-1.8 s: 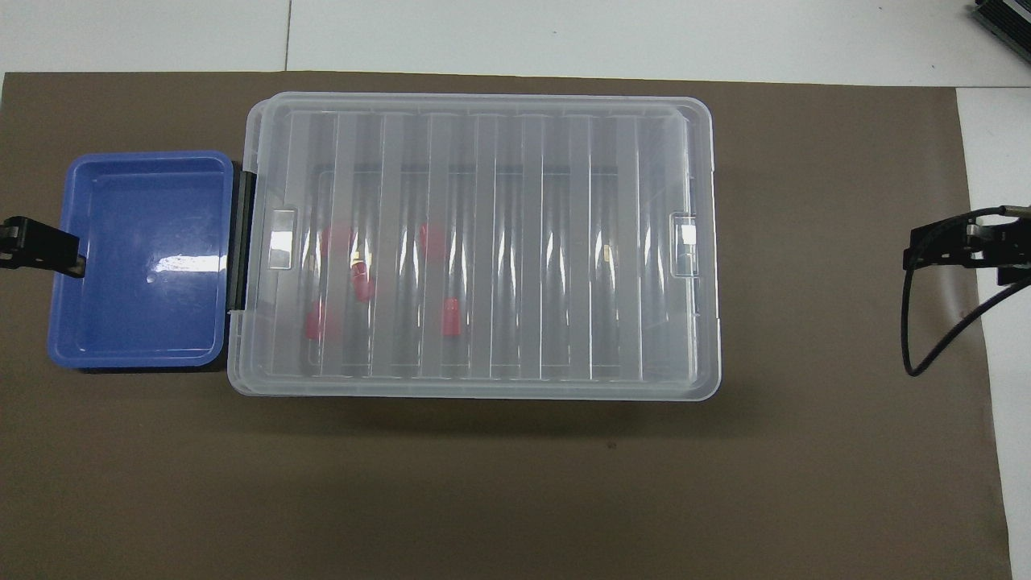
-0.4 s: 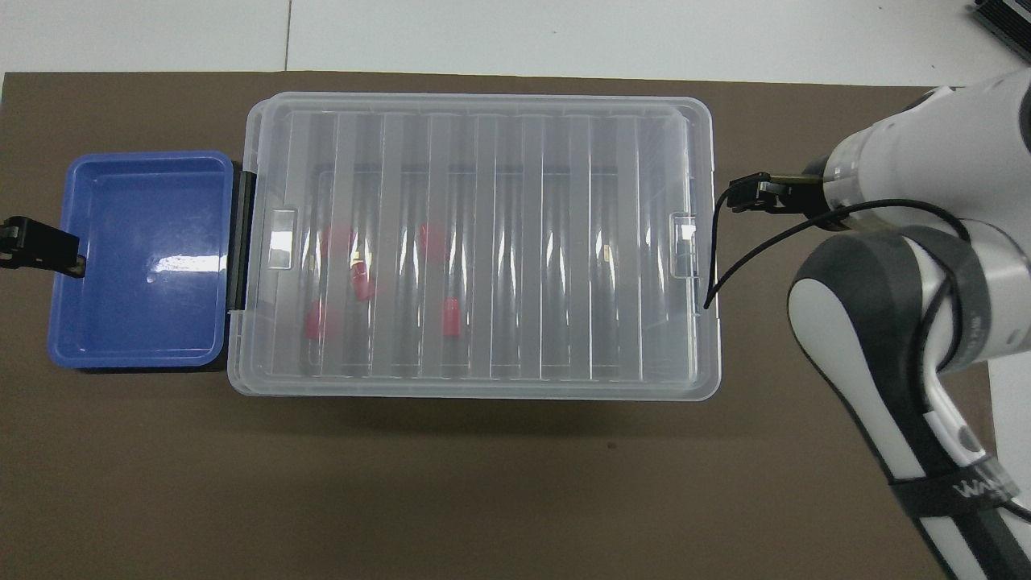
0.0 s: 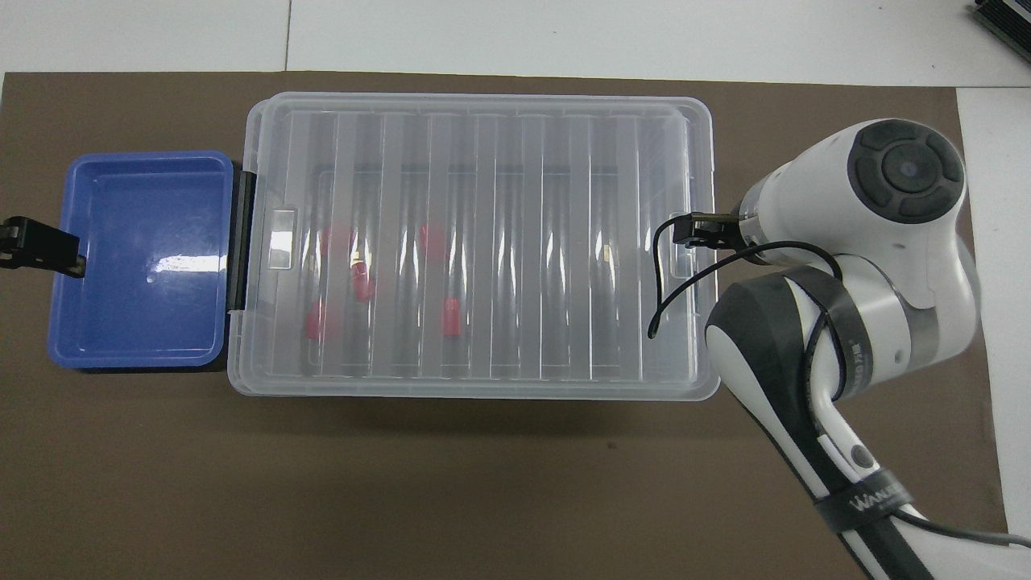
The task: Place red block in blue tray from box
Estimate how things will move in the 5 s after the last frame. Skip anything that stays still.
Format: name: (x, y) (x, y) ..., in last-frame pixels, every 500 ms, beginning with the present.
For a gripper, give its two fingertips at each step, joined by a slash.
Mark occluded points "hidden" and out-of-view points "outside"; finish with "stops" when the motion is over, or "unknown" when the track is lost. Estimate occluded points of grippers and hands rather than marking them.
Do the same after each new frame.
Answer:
clear plastic box lid: (477, 245) (477, 245) (490, 245) (546, 245) (597, 246) (636, 246) (650, 246) stops
robot's left gripper: (73, 266)/outside (73, 266)/outside (73, 266)/outside (73, 266)/outside (73, 266)/outside (73, 266)/outside (73, 266)/outside (85, 266)/outside (94, 257)/outside (258, 216)/(182, 252) (372, 233)/(313, 265)
robot's right gripper: (762, 247)/(692, 240) (767, 259)/(697, 259) (784, 256)/(714, 262) (831, 250)/(763, 266) (884, 249)/(820, 273) (912, 241)/(851, 271) (918, 240)/(859, 273) (930, 237)/(872, 273) (941, 232)/(877, 264) (926, 244)/(850, 252) (908, 248)/(828, 234)

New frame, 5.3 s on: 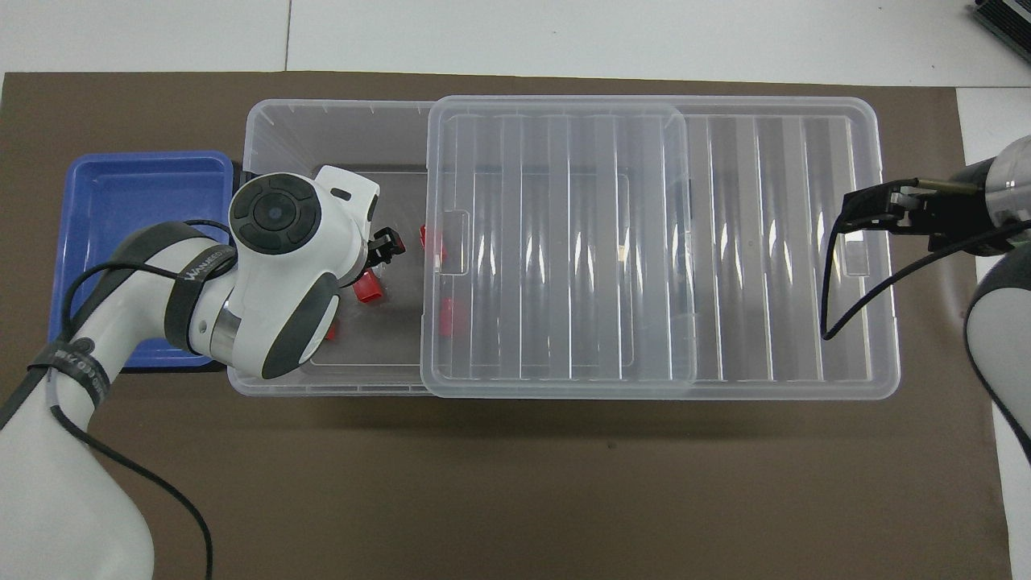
clear plastic box lid: (657, 246) (657, 246) (657, 246) (657, 246) (657, 246) (657, 246) (657, 246) (657, 246) (657, 246) (657, 246) (631, 246)
red block: (366, 284) (367, 285) (366, 285) (361, 285) (312, 272) (198, 255) (111, 245) (97, 245) (115, 255) (137, 264) (146, 269)
robot's left gripper: (381, 255)/(325, 281) (387, 269)/(335, 288) (386, 271)/(333, 285) (371, 279)/(351, 285) (337, 257)/(315, 268) (230, 248)/(204, 256) (108, 232)/(82, 234) (105, 233)/(80, 234) (134, 248)/(112, 249) (148, 257)/(127, 257) (157, 265)/(136, 266)
robot's right gripper: (931, 240)/(847, 224) (954, 250)/(870, 231) (968, 258)/(883, 237) (968, 258)/(884, 237) (969, 257)/(884, 237) (968, 242)/(918, 228) (944, 232)/(943, 232) (907, 249)/(906, 249) (904, 251)/(904, 250) (905, 260)/(905, 260) (881, 257)/(880, 257)

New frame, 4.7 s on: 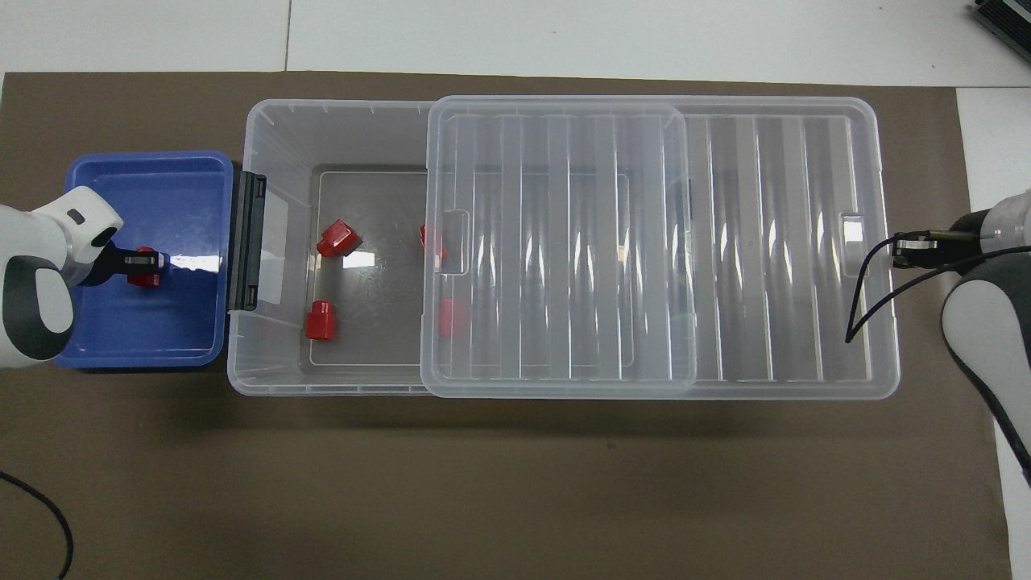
clear plastic box lid: (657, 246) (609, 245) (559, 245) (512, 245) (488, 245) (479, 245) stops
robot's left gripper: (156, 265)/(135, 265) (157, 265)/(137, 265) (158, 265)/(137, 265) (161, 265)/(127, 264) (139, 247)/(101, 247) (137, 224)/(86, 227) (100, 235)/(17, 238) (96, 236)/(13, 239) (82, 233)/outside (64, 239)/outside (72, 243)/outside
robot's right gripper: (900, 259)/(899, 259) (855, 256)/(854, 256) (788, 261)/(788, 261) (748, 269)/(748, 270) (725, 275)/(724, 275) (720, 276)/(720, 276) (715, 275)/(714, 275) (714, 275)/(713, 275) (713, 274)/(712, 274) (760, 268)/(760, 268) (870, 272)/(821, 266)

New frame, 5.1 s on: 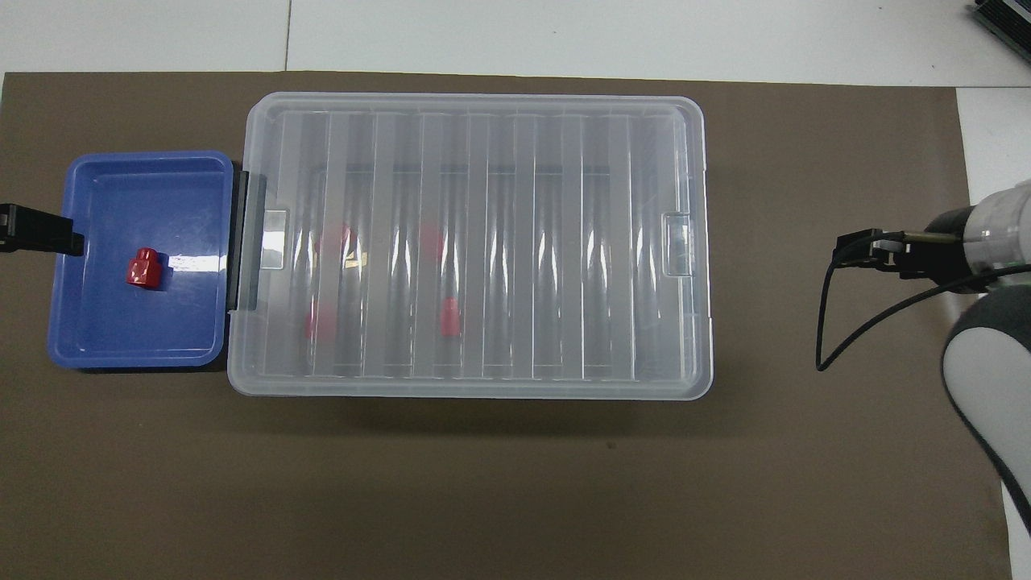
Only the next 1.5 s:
robot's right gripper: (901, 269)/(839, 259) (988, 257)/(903, 241) (1006, 274)/(917, 258) (1007, 272)/(918, 255)

